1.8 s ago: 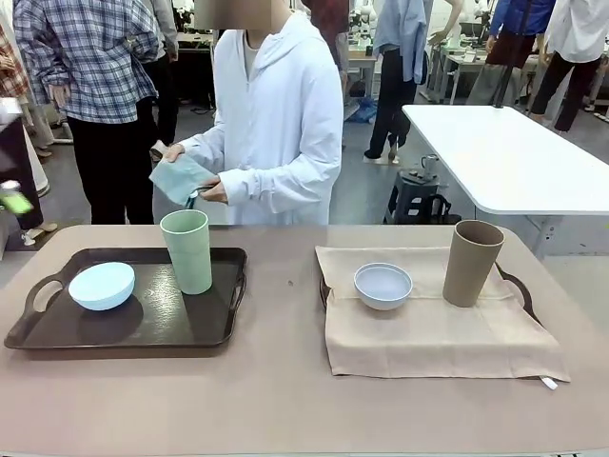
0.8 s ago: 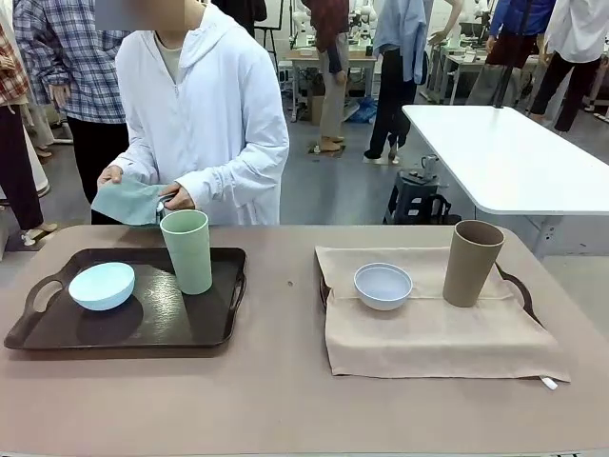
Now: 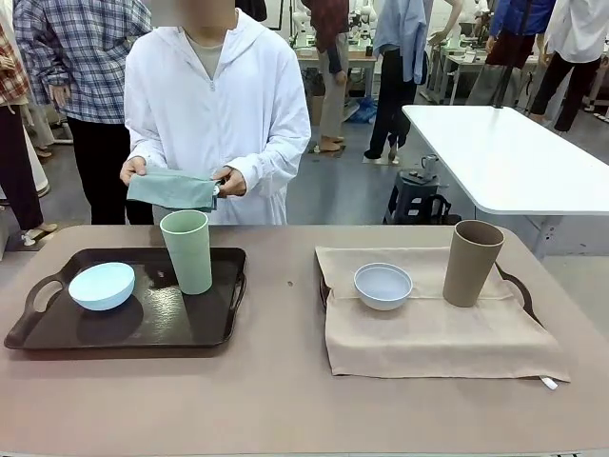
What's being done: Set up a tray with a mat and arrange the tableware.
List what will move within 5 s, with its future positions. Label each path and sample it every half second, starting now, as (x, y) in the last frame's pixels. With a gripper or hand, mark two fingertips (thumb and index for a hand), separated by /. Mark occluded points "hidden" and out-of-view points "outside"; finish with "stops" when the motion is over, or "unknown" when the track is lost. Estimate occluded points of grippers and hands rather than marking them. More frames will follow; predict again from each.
teal cloth mat: (172, 189) (160, 201) (159, 205) (167, 199) (174, 193) (183, 190) (195, 191) (206, 192) stops
hand on the left: (143, 173)/(131, 178) (128, 186)/(118, 191) (129, 188)/(120, 193) (136, 185)/(128, 191) (143, 182)/(135, 190) (155, 177)/(148, 184) (172, 167)/(168, 174) (190, 156)/(187, 163) (193, 152)/(190, 159) stops
hand on the right: (212, 178)/(218, 188) (203, 187)/(208, 196) (199, 192)/(205, 202) (203, 183)/(209, 193) (206, 174)/(214, 185) (207, 166)/(215, 177) (205, 160)/(209, 169) (202, 154)/(204, 161) (201, 151)/(201, 160) stops
robot's left gripper: outside outside outside outside outside outside outside (21, 204)/outside (20, 211)/outside (22, 209)/outside (58, 231)/(5, 240)
robot's right gripper: outside outside outside outside outside outside outside/(605, 129) (494, 123)/(484, 118) (435, 151)/(435, 155) (437, 143)/(437, 147) (375, 172)/(380, 189)

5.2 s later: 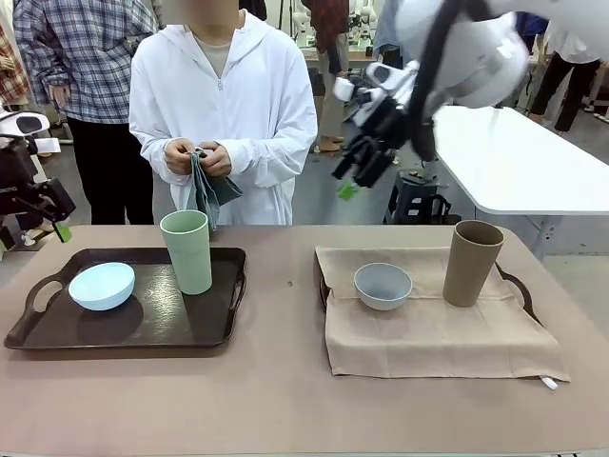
teal cloth mat: (209, 189) (207, 188) (206, 186) (198, 183) (193, 179) (188, 177) (177, 167) (174, 166) (180, 161) (186, 165) (189, 173)
hand on the left: (193, 149)/(190, 157) (194, 145)/(191, 151) (194, 145)/(189, 150) (165, 141)/(158, 146) (123, 138)/(111, 142) (122, 129)/(110, 133) (128, 90)/(111, 93) (148, 93)/(137, 98) (170, 102)/(164, 107) (182, 109)/(177, 113) (189, 114)/(186, 122)
hand on the right: (200, 146)/(200, 159) (200, 149)/(201, 158) (198, 147)/(200, 154) (229, 144)/(230, 152) (264, 144)/(268, 149) (257, 157)/(262, 164) (238, 181)/(240, 189) (210, 152)/(207, 161) (190, 132)/(186, 139) (194, 133)/(191, 140) (200, 132)/(199, 141)
robot's left gripper: (66, 241)/(13, 248) (76, 249)/(26, 255) (80, 248)/(30, 255) (82, 249)/(32, 256) (88, 249)/(40, 257) (91, 250)/(44, 262) (96, 250)/(50, 261) (99, 254)/(54, 265) (104, 256)/(60, 267) (108, 268)/(64, 278) (102, 274)/(57, 281)
robot's right gripper: (333, 178)/(339, 197) (261, 186)/(262, 203) (248, 193)/(241, 208) (248, 195)/(242, 209) (244, 204)/(237, 222) (230, 227)/(223, 246) (221, 238)/(213, 258) (209, 239)/(200, 261) (201, 242)/(194, 263) (193, 249)/(187, 269) (190, 253)/(185, 270)

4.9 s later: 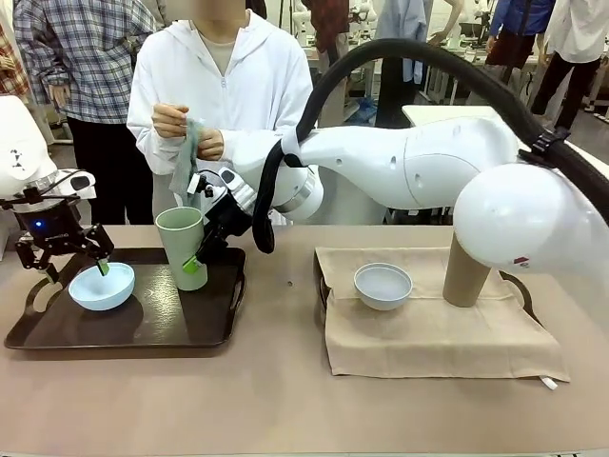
light blue bowl: (102, 286) (102, 286) (102, 286) (102, 286) (102, 281) (103, 278) (107, 266) (101, 226) (84, 212) stops
green cup: (183, 248) (179, 246) (177, 245) (176, 244) (176, 244) (182, 242) (200, 231) (207, 191) (202, 174) stops
teal cloth mat: (187, 170) (194, 180) (192, 183) (189, 184) (186, 179) (181, 163) (177, 146) (171, 159) (179, 155) (157, 198) (142, 258)
hand on the left: (187, 109)/(187, 117) (192, 127)/(185, 137) (191, 131)/(184, 141) (185, 132)/(179, 139) (183, 128)/(176, 134) (173, 110)/(163, 118) (150, 100)/(133, 108) (81, 88)/(74, 90) (75, 65)/(94, 81) (65, 142)/(57, 147) (28, 233)/(21, 242)
hand on the right: (201, 132)/(198, 142) (198, 132)/(201, 140) (196, 135)/(199, 143) (194, 134)/(198, 142) (189, 128)/(192, 136) (186, 116)/(184, 122) (208, 104)/(207, 111) (255, 92)/(257, 101) (265, 84)/(266, 93) (256, 175)/(253, 184) (239, 250)/(239, 261)
robot's left gripper: (104, 274)/(59, 281) (102, 278)/(56, 282) (87, 288)/(72, 288) (81, 288)/(76, 288) (80, 283)/(78, 283) (79, 283)/(77, 283) (83, 265)/(81, 265) (76, 229)/(74, 229) (56, 216)/(53, 216) stops
robot's right gripper: (191, 253)/(186, 270) (186, 254)/(181, 270) (178, 263)/(178, 264) (179, 260)/(177, 266) (183, 254)/(179, 268) (187, 254)/(183, 268) (213, 241)/(207, 259) (225, 209)/(212, 232) (220, 188)/(207, 212) stops

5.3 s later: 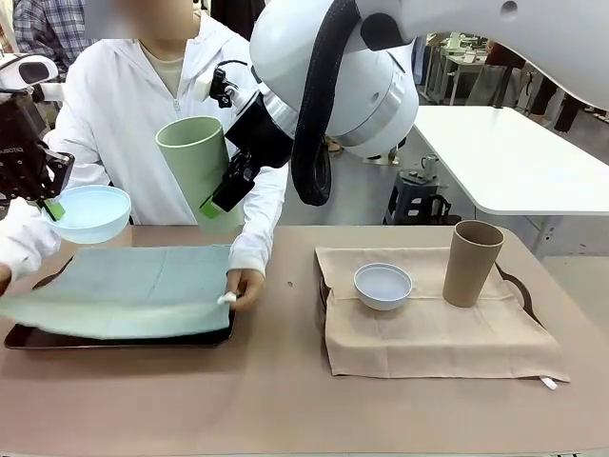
light blue bowl: (86, 213) (86, 213) (86, 213) (86, 213) (87, 216) (94, 232) (102, 248) (109, 262) (118, 269) (124, 274) (127, 276)
green cup: (199, 174) (199, 174) (199, 174) (199, 174) (198, 178) (192, 198) (186, 218) (182, 235) (187, 241) (191, 250) (194, 256)
teal cloth mat: (132, 293) (128, 320) stops
hand on the left: (6, 288)/(0, 299) (19, 307)/(3, 335) (85, 247)/(68, 261) (119, 232)/(104, 240) (146, 220)/(133, 224) outside outside outside outside outside outside
hand on the right: (229, 294)/(231, 307) (230, 296)/(245, 322) (239, 245)/(252, 251) (259, 231)/(269, 236) (276, 220)/(282, 224) outside outside outside outside outside outside
robot's left gripper: (58, 217)/(55, 217) (58, 217)/(55, 217) (58, 217)/(55, 217) (58, 217)/(55, 217) (58, 217)/(55, 217) (70, 237)/(68, 237) (85, 267)/(83, 268) (86, 267)/(84, 267) (95, 272)/(93, 272) (102, 275)/(100, 275) (111, 278)/(99, 279)
robot's right gripper: (218, 188)/(205, 212) (218, 188)/(205, 212) (218, 188)/(205, 212) (218, 188)/(205, 212) (218, 188)/(205, 213) (200, 214)/(192, 236) (190, 242)/(181, 261) (195, 250)/(186, 268) (197, 252)/(188, 269) (201, 267)/(192, 284) (204, 265)/(195, 284)

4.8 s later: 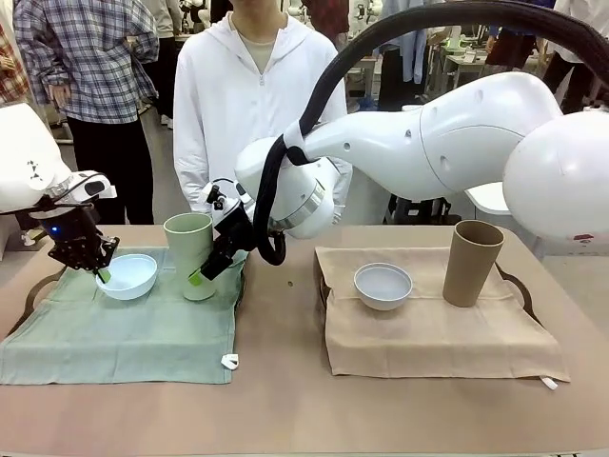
robot's left gripper: (108, 279)/(100, 280) (121, 274)/(85, 278) (117, 273)/(81, 278) (110, 253)/(72, 253) (120, 233)/(77, 230) (120, 236)/(76, 232) (119, 237)/(76, 233) (119, 237)/(76, 233) (95, 242)/(54, 241) (66, 238)/(27, 243) (69, 237)/(30, 242)
robot's right gripper: (202, 263)/(192, 282) (212, 261)/(202, 281) (234, 254)/(221, 275) (268, 245)/(238, 256) (317, 208)/(270, 221) (317, 204)/(270, 217) (316, 204)/(269, 218) (316, 204)/(269, 217) (377, 193)/(329, 197) (502, 193)/(450, 181) (555, 207)/(499, 191)

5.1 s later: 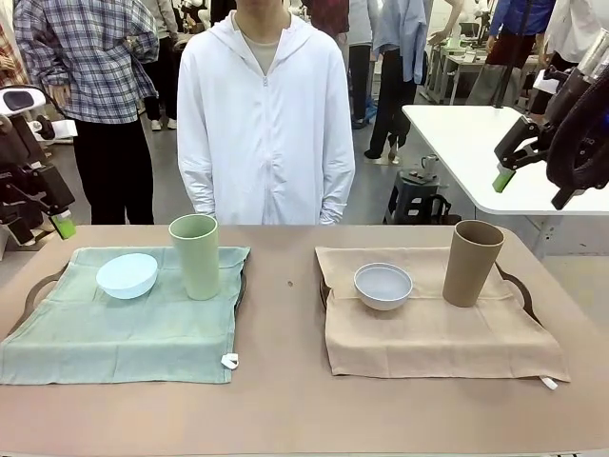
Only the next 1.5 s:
robot's left gripper: (69, 237)/(30, 242) (46, 214)/(17, 231) outside outside
robot's right gripper: (553, 206)/(498, 190) (576, 214)/(534, 181) outside outside

